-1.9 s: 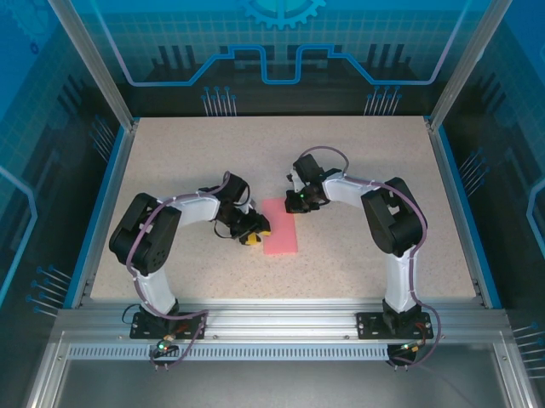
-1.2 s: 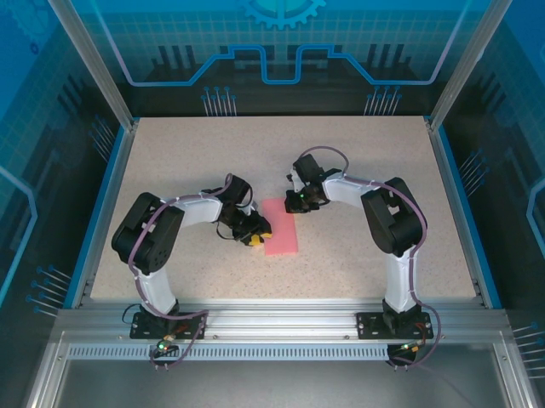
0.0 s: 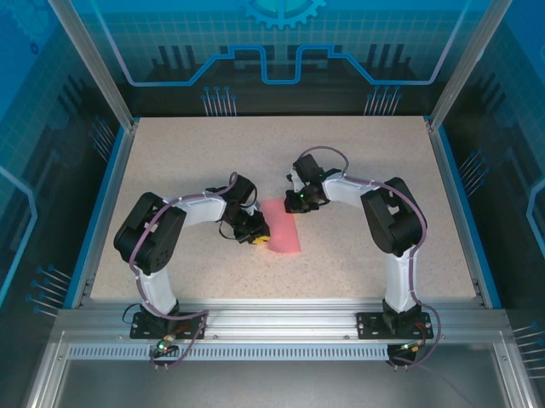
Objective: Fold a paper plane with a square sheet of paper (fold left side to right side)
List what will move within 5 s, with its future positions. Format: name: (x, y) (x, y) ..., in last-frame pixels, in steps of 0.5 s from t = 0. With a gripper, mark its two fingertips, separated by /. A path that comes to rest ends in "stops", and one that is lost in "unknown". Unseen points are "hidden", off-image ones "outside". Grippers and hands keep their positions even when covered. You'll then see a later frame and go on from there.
robot's left gripper: (266, 240)/(268, 239) (266, 238)/(267, 238) (268, 237)/(268, 237) (269, 236)/(269, 236) (268, 237)/(270, 235) (253, 226)/(261, 220) (279, 213)/(282, 211) (285, 219)/(287, 218) stops
robot's right gripper: (288, 210)/(289, 210) (286, 207)/(296, 205) (275, 256)/(291, 240) (270, 259)/(280, 246) (273, 249)/(273, 249) (277, 249)/(277, 249) (278, 250)/(278, 250) (279, 247)/(279, 247) (291, 243)/(291, 243) (295, 240)/(295, 240) (296, 238)/(296, 238)

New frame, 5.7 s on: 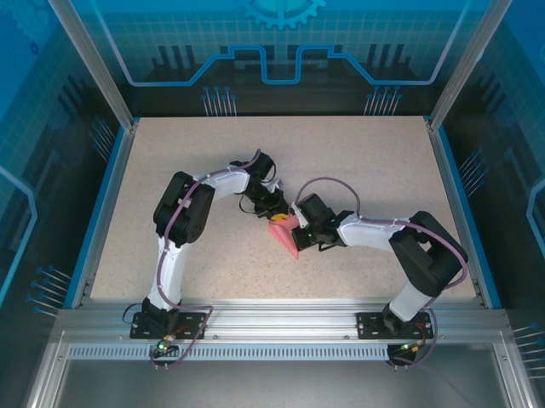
robot's left gripper: (285, 220)/(287, 219) (285, 220)/(287, 219) (285, 220)/(287, 219) (284, 219)/(287, 218) (277, 215)/(284, 213) (268, 221)/(272, 219) (281, 234)/(284, 232) (277, 241)/(280, 240) (276, 242)/(279, 241) stops
robot's right gripper: (297, 237)/(297, 237) (296, 236)/(296, 236) (297, 236)/(297, 236) (297, 237)/(297, 237) (296, 239)/(296, 239) (296, 240)/(296, 240) (296, 240)/(296, 240) (296, 240)/(296, 240) (296, 240)/(296, 240) (295, 235)/(298, 234) (282, 251)/(282, 251)

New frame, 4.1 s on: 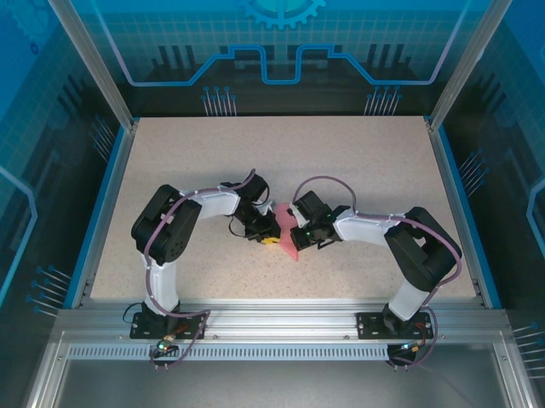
robot's right gripper: (296, 240)/(297, 240) (296, 234)/(296, 234) (279, 251)/(279, 251) (281, 249)/(281, 249) (284, 251)/(284, 251) (285, 250)/(285, 250) (286, 249)/(286, 249) (288, 251)/(288, 251) (294, 256)/(294, 256) (299, 260)/(299, 260) (298, 255)/(298, 255)

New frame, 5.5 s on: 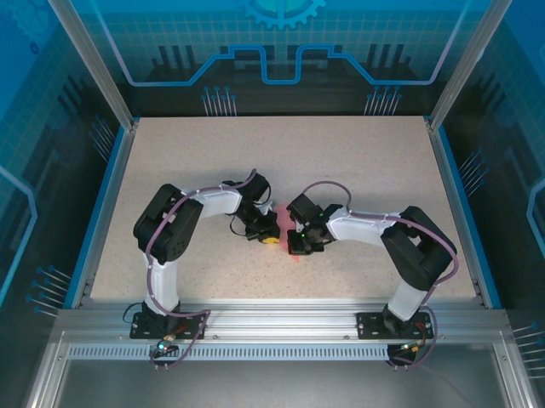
robot's left gripper: (276, 242)/(277, 242) (280, 241)/(281, 241) (283, 247)/(283, 247) (282, 246)/(282, 246) (274, 239)/(274, 239) (262, 230)/(263, 230) (250, 218)/(258, 216) (250, 232)/(263, 225) (257, 237)/(270, 230) (267, 232)/(278, 226) (273, 225)/(278, 222)
robot's right gripper: (294, 252)/(294, 252) (294, 252)/(294, 252) (294, 252)/(294, 252) (295, 252)/(295, 252) (295, 252)/(295, 252) (295, 251)/(295, 251) (289, 241)/(299, 240) (290, 233)/(301, 229) (296, 231)/(297, 231) (296, 230)/(297, 230) (299, 225)/(310, 221)

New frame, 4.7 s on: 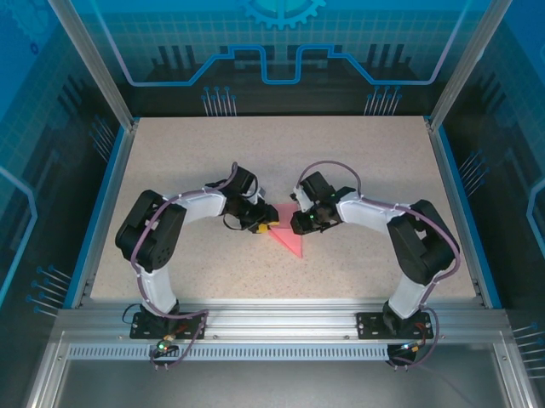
robot's left gripper: (271, 228)/(278, 224) (274, 223)/(278, 221) (276, 219)/(279, 217) (275, 219)/(279, 217) (273, 218)/(279, 215) (253, 203)/(264, 195) (267, 226)/(275, 222) (273, 231)/(281, 226) stops
robot's right gripper: (295, 229)/(299, 227) (299, 235)/(311, 230) (287, 251)/(298, 245) (290, 248)/(297, 245) (291, 246)/(292, 246) (292, 248)/(292, 248) (290, 247)/(290, 247) (290, 248)/(290, 248) (290, 248)/(290, 248) (287, 247)/(292, 246) (285, 233)/(293, 233)

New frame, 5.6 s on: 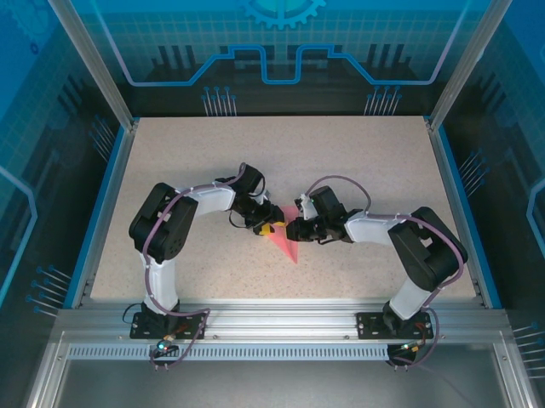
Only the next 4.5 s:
robot's left gripper: (273, 232)/(283, 226) (273, 232)/(283, 226) (273, 232)/(283, 226) (273, 232)/(283, 226) (273, 232)/(283, 226) (273, 232)/(283, 226) (271, 228)/(281, 223) (287, 220)/(287, 220) (287, 223)/(287, 223) (284, 226)/(284, 226)

